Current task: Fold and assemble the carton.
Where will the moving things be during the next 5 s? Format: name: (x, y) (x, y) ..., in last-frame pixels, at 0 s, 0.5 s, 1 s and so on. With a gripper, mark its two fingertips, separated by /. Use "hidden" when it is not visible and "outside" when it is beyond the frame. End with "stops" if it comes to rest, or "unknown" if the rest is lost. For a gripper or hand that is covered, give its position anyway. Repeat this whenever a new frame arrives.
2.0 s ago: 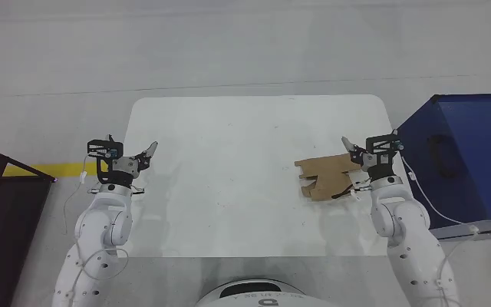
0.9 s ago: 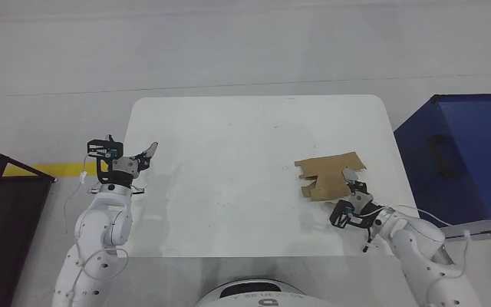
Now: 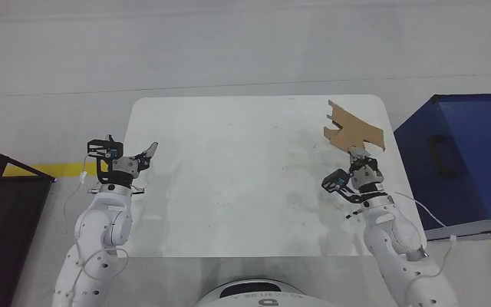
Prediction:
brown cardboard carton: (352, 130) (377, 104) (309, 109) (242, 114) (240, 103) (252, 98) (265, 60) (242, 59) (241, 72) (254, 70) (255, 74)
robot's right gripper: (352, 147)/(352, 146) (365, 129)/(366, 129) (339, 124)/(339, 124) (253, 144)/(253, 145) (257, 125)/(257, 125) (256, 125)/(257, 125) (277, 81)/(277, 80) (270, 72)/(270, 71) (261, 77)/(261, 77) (265, 88)/(265, 87) (257, 98)/(257, 98)

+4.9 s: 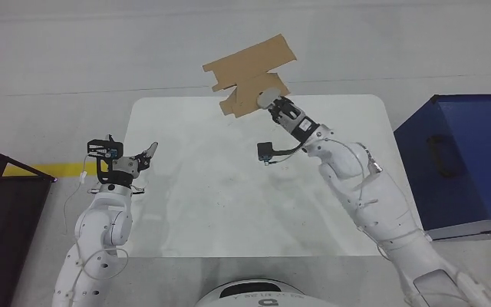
brown cardboard carton: (250, 75) (272, 70) (274, 68) (257, 55) (275, 58) (273, 59) (276, 66) (272, 76) (266, 85) (260, 93) (250, 98)
robot's left gripper: (108, 137)/(159, 144) (108, 137)/(159, 144) (117, 134)/(166, 143) (210, 150)/(223, 185) (229, 141)/(223, 170) (219, 119)/(202, 128) (215, 120)/(200, 131) (219, 127)/(210, 140) (224, 131)/(219, 140) (221, 131)/(215, 143) (226, 134)/(222, 144)
robot's right gripper: (260, 94)/(260, 94) (292, 90)/(293, 90) (293, 92)/(293, 92) (269, 79)/(269, 78) (291, 79)/(291, 78) (290, 78)/(290, 78) (290, 84)/(290, 84) (288, 87)/(287, 87) (271, 102)/(270, 102) (286, 97)/(285, 97) (269, 103)/(269, 103)

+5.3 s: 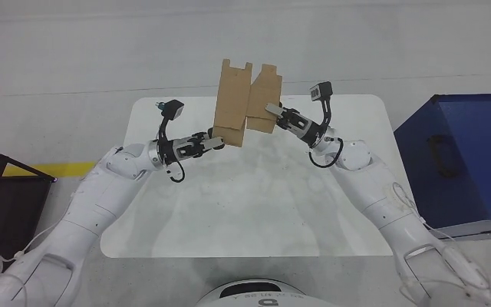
brown cardboard carton: (245, 101) (242, 106) (240, 113) (241, 111) (241, 110) (238, 107) (231, 103) (233, 100) (233, 102) stops
robot's left gripper: (226, 135)/(224, 140) (225, 136)/(225, 137) (224, 141)/(224, 142) (234, 148)/(235, 149) (227, 148)/(227, 149) (222, 141)/(222, 142) (223, 135)/(223, 135) (225, 136)/(225, 137) (230, 139)/(230, 140) stops
robot's right gripper: (265, 105)/(265, 105) (268, 104)/(264, 106) (279, 102)/(272, 107) (259, 114)/(257, 115) (271, 110)/(265, 105) (293, 119)/(276, 101) (274, 123)/(252, 120) (265, 109)/(250, 112) (249, 110)/(239, 114) (244, 104)/(238, 107) (235, 107)/(234, 110)

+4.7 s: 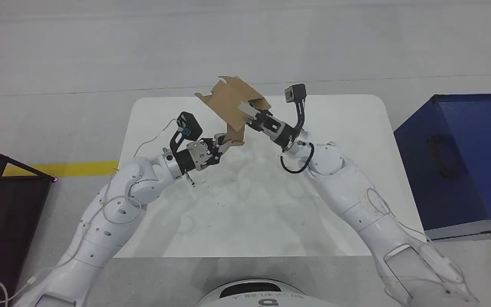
brown cardboard carton: (234, 104) (236, 105) (238, 106) (238, 113) (236, 123) (237, 133) (244, 145) (256, 150) (264, 144) (259, 139) (257, 144)
robot's left gripper: (233, 140)/(233, 140) (234, 141)/(234, 141) (221, 135)/(230, 149) (205, 121)/(224, 149) (201, 118)/(225, 140) (193, 121)/(212, 143) (170, 119)/(178, 141) (170, 119)/(178, 142) (170, 119)/(178, 142) (179, 117)/(191, 144) (194, 113)/(213, 140)
robot's right gripper: (241, 104)/(237, 107) (233, 106)/(233, 108) (234, 110)/(234, 109) (236, 123)/(236, 123) (232, 134)/(232, 134) (233, 135)/(233, 134) (259, 148)/(259, 148) (265, 147)/(265, 147) (277, 134)/(277, 134) (270, 131)/(269, 131) (266, 139)/(266, 140)

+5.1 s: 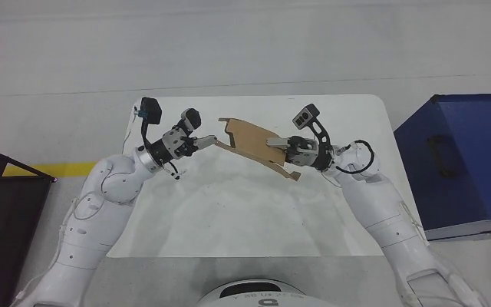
brown cardboard carton: (257, 145) (256, 148) (259, 146) (261, 146) (262, 145) (263, 143) (261, 145) (265, 145) (268, 146) (270, 147) (272, 149)
robot's left gripper: (197, 112)/(217, 140) (201, 111)/(228, 133) (199, 111)/(234, 131) (208, 114)/(243, 136) (211, 113)/(246, 136) (183, 109)/(213, 126) (197, 101)/(229, 123) (212, 107)/(245, 132) (189, 114)/(218, 135) (194, 126)/(217, 146) (218, 122)/(243, 146)
robot's right gripper: (265, 141)/(265, 141) (267, 137)/(267, 138) (267, 134)/(266, 134) (267, 132)/(266, 132) (259, 136)/(258, 136) (270, 131)/(269, 131) (264, 134)/(264, 134) (265, 134)/(265, 134) (273, 133)/(272, 133) (279, 135)/(279, 136) (277, 138)/(277, 138)

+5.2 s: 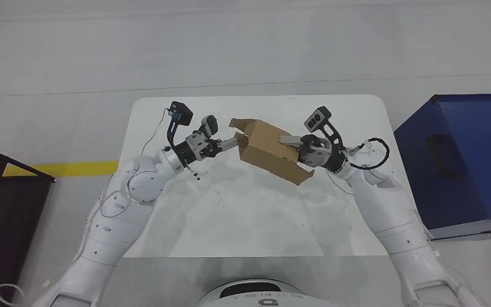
brown cardboard carton: (272, 150) (268, 153) (267, 154) (270, 152) (270, 157) (270, 160) (272, 160) (273, 160) (279, 158) (284, 155) (278, 151)
robot's left gripper: (215, 120)/(239, 142) (212, 123)/(235, 144) (221, 120)/(246, 142) (206, 118)/(232, 137) (188, 112)/(195, 113) (220, 114)/(243, 124) (223, 119)/(246, 138) (226, 124)/(247, 148) (226, 124)/(242, 149) (218, 123)/(226, 144) (225, 125)/(229, 151)
robot's right gripper: (278, 138)/(278, 139) (278, 138)/(278, 139) (266, 144)/(266, 145) (273, 141)/(273, 141) (275, 146)/(275, 146) (275, 153)/(275, 153) (274, 144)/(274, 144) (274, 148)/(274, 149) (278, 146)/(278, 146) (281, 137)/(281, 137) (277, 129)/(276, 129)

